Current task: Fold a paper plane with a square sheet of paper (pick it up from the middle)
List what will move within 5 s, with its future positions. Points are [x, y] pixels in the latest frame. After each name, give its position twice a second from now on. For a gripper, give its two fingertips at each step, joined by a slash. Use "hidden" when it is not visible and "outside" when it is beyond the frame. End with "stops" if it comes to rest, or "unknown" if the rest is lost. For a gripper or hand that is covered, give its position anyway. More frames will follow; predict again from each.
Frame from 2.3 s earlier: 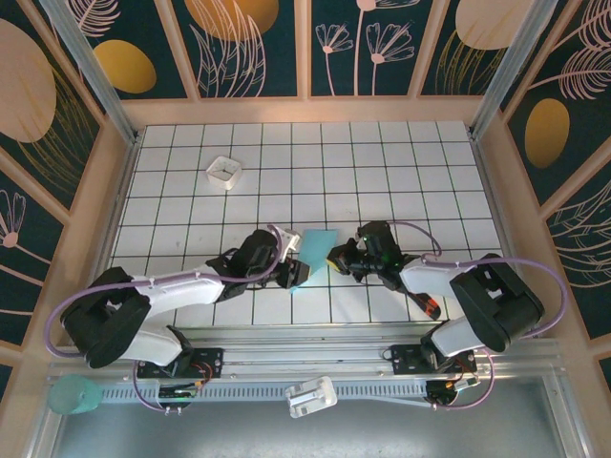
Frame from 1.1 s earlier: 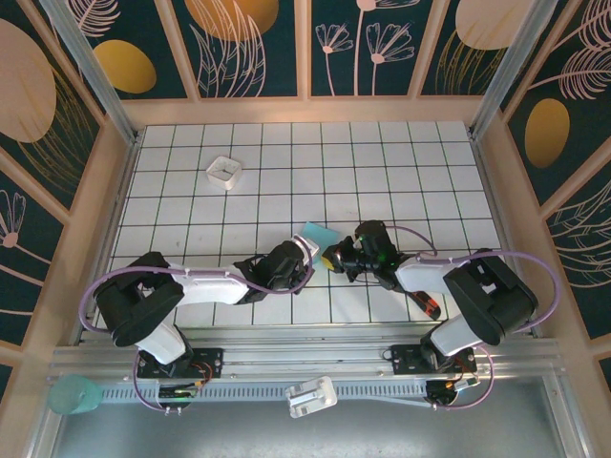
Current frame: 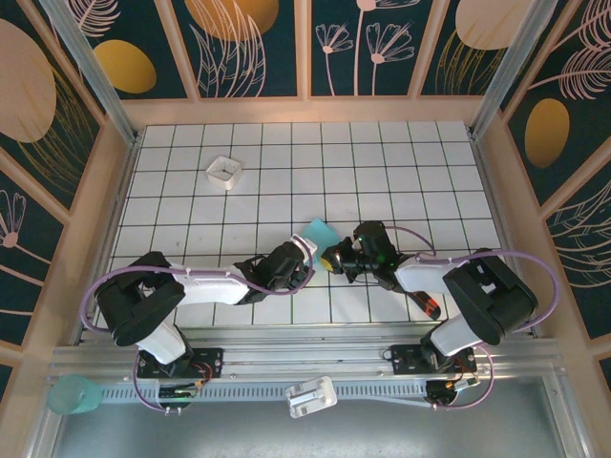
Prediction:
light blue folded paper: [315, 247] [313, 252] [312, 252] [311, 254] [310, 254] [310, 257] [311, 259] [311, 260] [310, 260] [312, 260] [317, 264]
robot's left gripper: [295, 257]/[308, 268] [293, 258]/[309, 273] [298, 262]/[308, 273] [301, 264]/[308, 271] [305, 266]/[307, 268] [307, 271]/[307, 271] [309, 273]/[309, 273] [309, 274]/[310, 274] [307, 275]/[308, 276] [308, 274]/[309, 274] [315, 275]/[315, 275]
robot's right gripper: [320, 259]/[320, 259] [322, 257]/[322, 257] [320, 257]/[320, 257] [319, 259]/[319, 259] [319, 259]/[319, 259] [325, 250]/[327, 256] [334, 245]/[342, 253] [327, 247]/[334, 253] [330, 245]/[330, 245] [333, 246]/[333, 246] [338, 230]/[345, 233]

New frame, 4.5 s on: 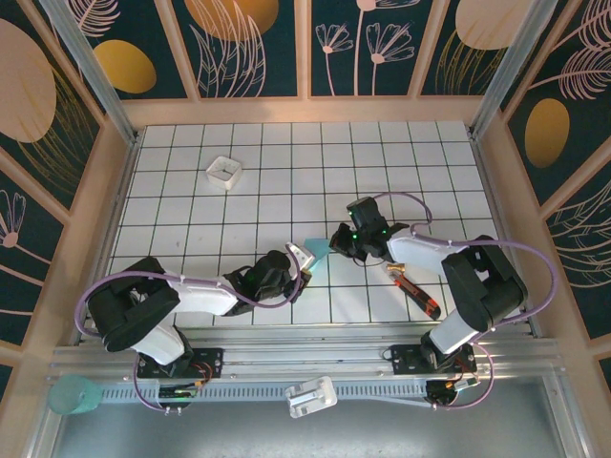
robot's left gripper: [309, 274]/[309, 274] [315, 275]/[315, 275] [318, 275]/[318, 275] stops
robot's right gripper: [333, 245]/[333, 246] [338, 230]/[345, 233] [342, 239]/[349, 242] [341, 242]/[348, 244] [337, 250]/[344, 251] [329, 252]/[333, 252] [325, 258]/[327, 258] [324, 262]/[326, 262] stops

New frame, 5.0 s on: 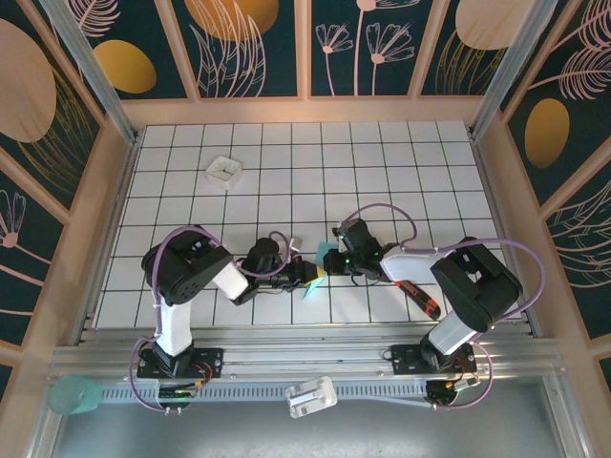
robot's left gripper: [321, 275]/[321, 275] [311, 277]/[317, 274] [300, 274]/[307, 273] [298, 272]/[306, 272] [304, 271]/[313, 272] [313, 272]/[323, 276] [317, 271]/[323, 274] [324, 271]/[324, 271] [325, 275]/[325, 275] stops

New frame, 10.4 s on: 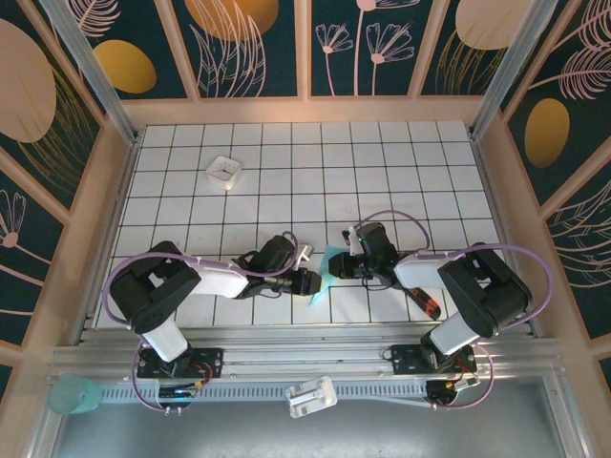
robot's left gripper: [315, 285]/[322, 286] [316, 285]/[321, 286] [317, 279]/[323, 281] [326, 295]/[327, 296] [324, 298]/[325, 298] [322, 296]/[322, 296] [321, 298]/[322, 298] [320, 300]/[321, 300] [319, 307]/[320, 307] [317, 311]/[317, 311] [322, 287]/[323, 287]

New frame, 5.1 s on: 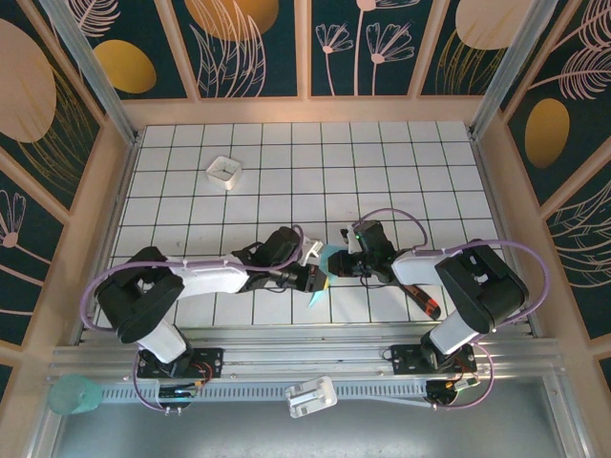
robot's left gripper: [326, 284]/[327, 284] [324, 285]/[324, 285] [321, 284]/[323, 285] [321, 295]/[322, 296] [317, 295]/[317, 295] stops
robot's right gripper: [329, 266]/[332, 266] [328, 265]/[331, 266] [328, 265]/[331, 266] [328, 265]/[331, 266] [328, 265]/[331, 266] [328, 265]/[331, 265] [324, 257]/[328, 258] [324, 287]/[324, 287] [320, 289]/[320, 289] [319, 288]/[319, 288] [321, 284]/[321, 284]

